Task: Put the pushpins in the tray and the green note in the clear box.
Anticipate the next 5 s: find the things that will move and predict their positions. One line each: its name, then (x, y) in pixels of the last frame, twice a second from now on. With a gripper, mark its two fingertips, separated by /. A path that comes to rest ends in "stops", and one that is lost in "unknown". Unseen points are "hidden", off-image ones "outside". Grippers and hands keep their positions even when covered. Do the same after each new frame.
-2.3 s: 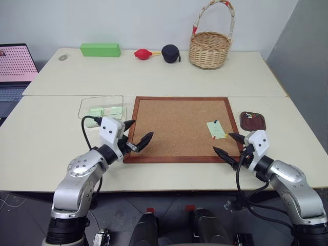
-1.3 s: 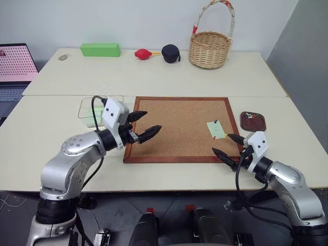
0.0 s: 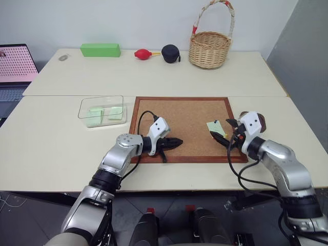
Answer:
blue pushpin: (215, 121) (215, 121) (214, 121) (213, 118) (213, 113) hidden hidden hidden hidden hidden hidden
yellow pushpin: (226, 135) hidden hidden (224, 135) (224, 135) (224, 135) (224, 135) hidden hidden (225, 136) (234, 128)
right gripper: (225, 120)/(210, 131) (220, 118)/(210, 125) (215, 119)/(211, 122) (212, 116)/(211, 118) (228, 115)/(228, 116) (255, 119)/(253, 122) (250, 121)/(243, 127) (234, 125)/(221, 134) (227, 131)/(221, 136) (225, 135)/(224, 136) (233, 127)/(233, 129)

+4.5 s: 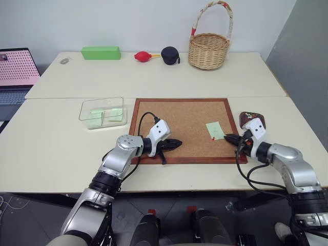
yellow pushpin: (225, 136) (234, 128) (243, 123) (249, 125) hidden hidden hidden hidden hidden (249, 125) hidden
red pushpin: (213, 138) (213, 138) (213, 138) (213, 138) (213, 138) (213, 138) (213, 138) (213, 138) (213, 138) (213, 137) (212, 131)
right gripper: (225, 135)/(224, 136) (233, 127)/(233, 129) (242, 121)/(242, 123) (255, 119)/(250, 124) (252, 116)/(245, 125) (227, 127)/(219, 135) (215, 133)/(211, 137) (214, 133)/(213, 135) (214, 134)/(212, 137) (215, 134)/(211, 138) (213, 129)/(211, 131)

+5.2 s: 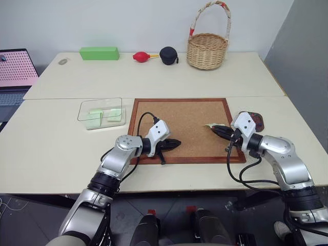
red pushpin: (212, 129) (209, 126) (205, 123) (201, 121) (198, 120) (197, 119) (208, 111) (248, 112) hidden hidden hidden
green paper note: (215, 126) (213, 125) (209, 121) (204, 120) (201, 120) (200, 120) (198, 123) (191, 124) (189, 122) (187, 120) (139, 102)
left gripper: (181, 142)/(181, 143) (184, 124)/(186, 129) (192, 111)/(196, 128) (201, 111)/(206, 128) (198, 119)/(201, 125) (199, 121)/(200, 123) (198, 125)/(199, 126) (191, 125)/(192, 127) (189, 124)/(189, 125) (187, 122)/(187, 123) (139, 103)/(140, 104)
right gripper: (212, 127)/(211, 129) (210, 125)/(209, 127) (205, 122)/(204, 124) (201, 120)/(200, 122) (198, 119)/(197, 121) (197, 118)/(196, 120) (206, 111)/(205, 113) (247, 111)/(246, 113) (254, 118)/(252, 120) (252, 113)/(245, 118) (213, 109)/(206, 122)

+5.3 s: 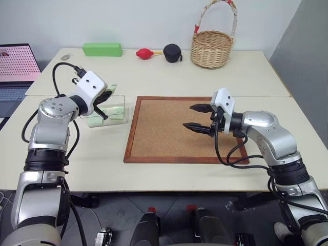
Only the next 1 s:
green paper note: (110, 91) (109, 105) (111, 110)
left gripper: (111, 91)/(112, 92) (98, 94)/(108, 98) (113, 95)/(126, 106)
right gripper: (189, 107)/(182, 124) (189, 108)/(181, 125) (204, 100)/(193, 115)

